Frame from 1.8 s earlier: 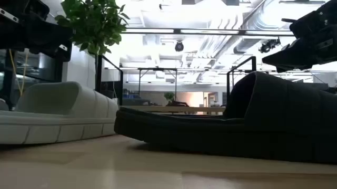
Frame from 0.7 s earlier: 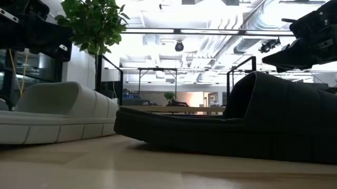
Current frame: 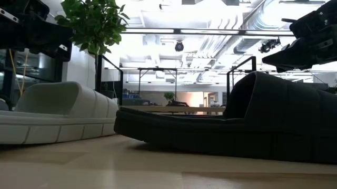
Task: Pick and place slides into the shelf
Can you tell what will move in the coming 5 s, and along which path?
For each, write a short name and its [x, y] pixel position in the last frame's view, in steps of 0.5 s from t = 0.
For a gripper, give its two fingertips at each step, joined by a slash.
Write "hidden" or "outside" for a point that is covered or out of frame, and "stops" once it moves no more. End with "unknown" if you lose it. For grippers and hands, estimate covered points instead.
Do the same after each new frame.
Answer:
robot's left gripper: [72, 21]/[72, 21] [72, 21]/[72, 21] [72, 21]/[72, 21] [72, 21]/[72, 21] [72, 21]/[72, 21] [79, 13]/[79, 13] [82, 15]/[82, 15] outside outside outside outside
robot's right gripper: [263, 62]/[263, 62] [263, 62]/[263, 62] [262, 62]/[262, 62] [260, 58]/[260, 58] [256, 40]/[256, 40] outside outside outside outside stops

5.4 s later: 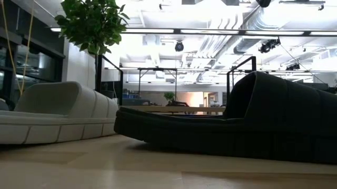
robot's left gripper: outside outside outside [39, 5]/[39, 5] [42, 28]/[41, 28] [48, 29]/[33, 18] outside outside [13, 28]/[12, 28] [66, 33]/[57, 34] [64, 55]/[47, 60]

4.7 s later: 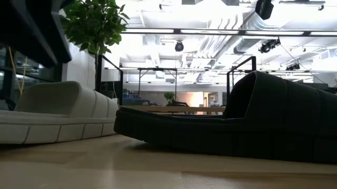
white slide sandal: [57, 115] [57, 115] [57, 115] [57, 114] [58, 114] [58, 114] [58, 112] [56, 87] [62, 61] [86, 30] [106, 35]
robot's left gripper: [66, 47]/[52, 49] [61, 68]/[43, 75] [79, 67]/[66, 74] [91, 73]/[82, 80] [89, 84]/[78, 93] [90, 83]/[82, 91] [85, 83]/[84, 84] [92, 62]/[91, 62] [99, 37]/[99, 37] [117, 8]/[117, 8] [134, 27]/[133, 27]

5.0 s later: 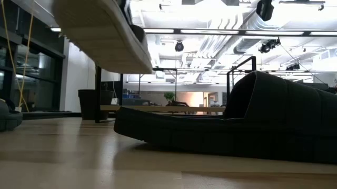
white slide sandal: [106, 35] [132, 48] [144, 58] [156, 66] [166, 67] [164, 77] [166, 84] [168, 93] [168, 97] stops
robot's left gripper: [134, 27]/[133, 27] [147, 39]/[147, 39] [165, 48]/[165, 48] [163, 58]/[163, 58] [171, 59]/[171, 59] [170, 67]/[170, 68] [170, 68]/[171, 69] [170, 67]/[170, 70] [178, 44]/[180, 47] [174, 17]/[176, 18] outside

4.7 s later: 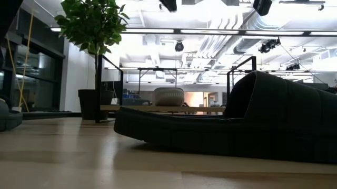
robot's left gripper: [172, 1]/[174, 0] outside outside outside outside outside outside outside outside outside outside
robot's right gripper: outside outside outside outside outside outside outside [176, 37]/[178, 40] [170, 55]/[172, 57] [174, 69]/[175, 69] [172, 88]/[173, 85]

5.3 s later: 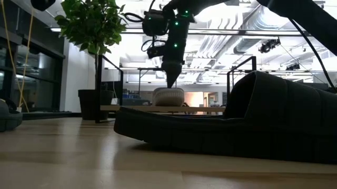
white slide sandal: [168, 97] [168, 97] [169, 97] [169, 97] [169, 96] [171, 94] [176, 86] [183, 88] [186, 88] [191, 89] [194, 89]
robot's right gripper: [169, 88]/[169, 85] [166, 90]/[167, 88] [168, 91]/[169, 88] [168, 91]/[168, 90] [172, 91]/[172, 91] [175, 90]/[175, 90] [178, 83]/[178, 83] [183, 83]/[183, 83] [187, 84]/[187, 84] [192, 84]/[192, 84] [194, 84]/[194, 84]

